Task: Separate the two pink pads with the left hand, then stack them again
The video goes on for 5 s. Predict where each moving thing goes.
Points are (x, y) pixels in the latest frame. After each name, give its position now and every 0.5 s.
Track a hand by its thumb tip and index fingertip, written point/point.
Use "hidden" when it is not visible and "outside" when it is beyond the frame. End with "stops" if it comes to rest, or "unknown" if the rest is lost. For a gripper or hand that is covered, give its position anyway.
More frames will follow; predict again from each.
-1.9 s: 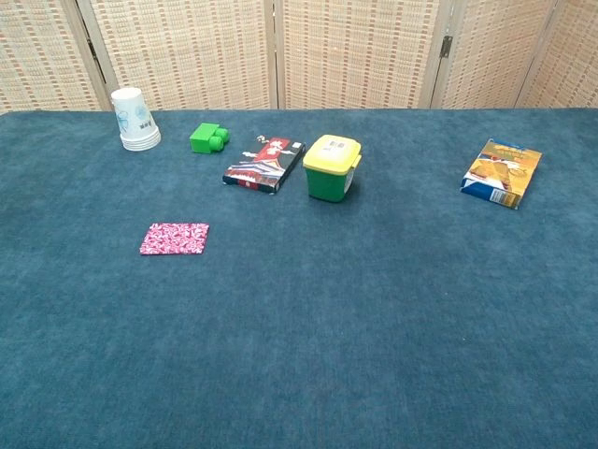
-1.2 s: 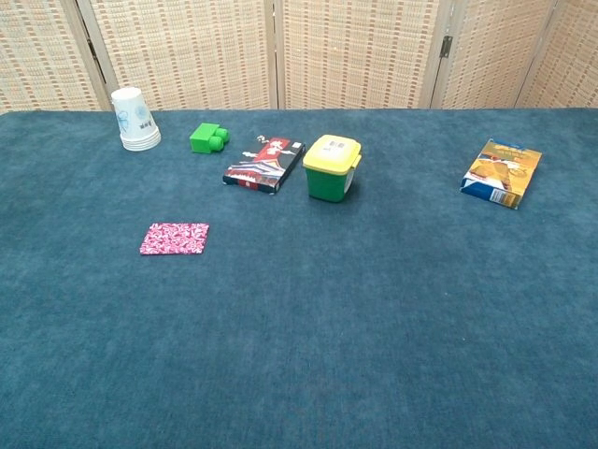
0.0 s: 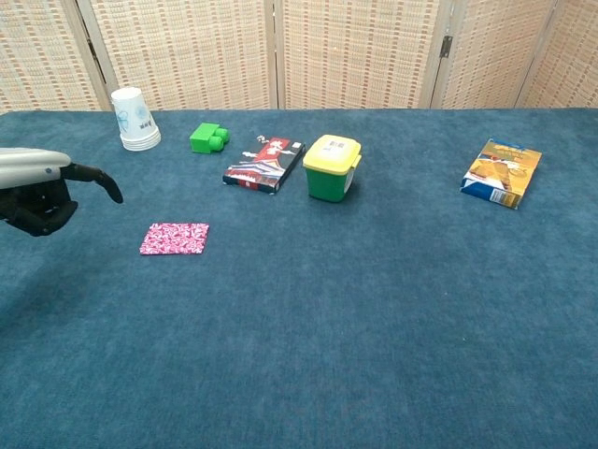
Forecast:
pink patterned pad: (175, 239) (175, 239) (175, 239) (171, 248) (169, 266) (168, 275) (168, 275) (168, 275) (162, 280) stops
pink patterned pad: (175, 239) (175, 239) (175, 239) (174, 243) (174, 245) (174, 246) (174, 246) (171, 248) (138, 251) (129, 252) (129, 252)
silver and black robot hand: (75, 204)/(121, 201) (114, 224)/(155, 219) (127, 230)/(163, 224) (125, 244)/(163, 240) (121, 263)/(162, 261) (121, 268)/(164, 267) (144, 240)/(181, 235) (144, 248)/(179, 243) (105, 249)/(143, 245) (82, 246)/(120, 243) (115, 253)/(153, 248)

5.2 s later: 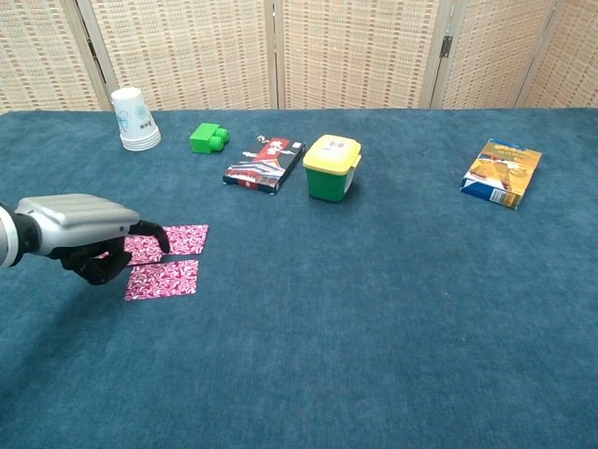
pink patterned pad: (129, 252) (121, 252) (95, 251) (90, 251) stops
silver and black robot hand: (129, 255)/(166, 251) (118, 257)/(154, 254) (89, 258)/(127, 255) (87, 247)/(125, 242) (109, 229)/(132, 212) (135, 219)/(146, 184) (146, 240)/(174, 195) (160, 240)/(182, 205) (161, 249)/(181, 214) (164, 251)/(181, 219) (162, 249)/(179, 220)

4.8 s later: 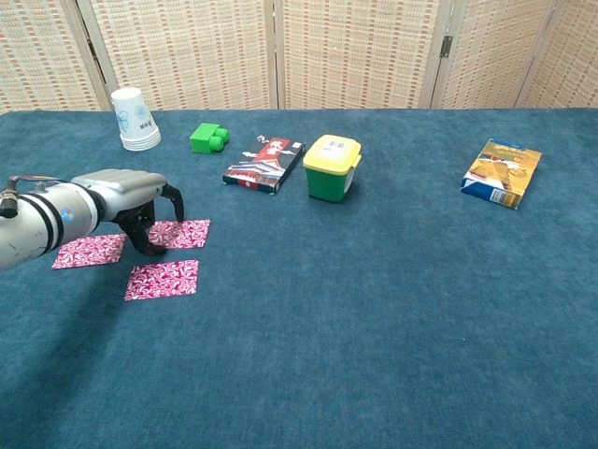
pink patterned pad: (177, 234) (174, 233) (162, 224) (146, 248) (165, 274) (162, 277) (165, 280) stops
silver and black robot hand: (164, 250)/(180, 221) (158, 247)/(177, 218) (145, 239)/(164, 207) (130, 267)/(152, 230) (149, 290)/(170, 252) (145, 294)/(165, 256) (148, 293)/(169, 252) (122, 258)/(142, 219) (96, 262)/(117, 220) (90, 268)/(108, 229) (88, 267)/(105, 233)

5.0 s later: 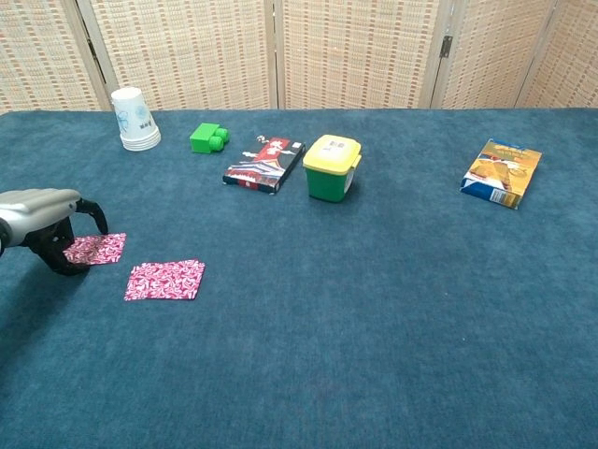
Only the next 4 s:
pink patterned pad: (90, 251) (94, 249) (104, 246) (133, 250) (157, 262) (164, 270) (167, 275) stops
silver and black robot hand: (88, 267)/(105, 233) (91, 265)/(107, 232) (99, 261)/(115, 231) (125, 265)/(142, 235) (149, 278)/(166, 245) (155, 286)/(173, 252) (157, 287)/(180, 245) (140, 260)/(162, 215) (82, 199)/(102, 153)

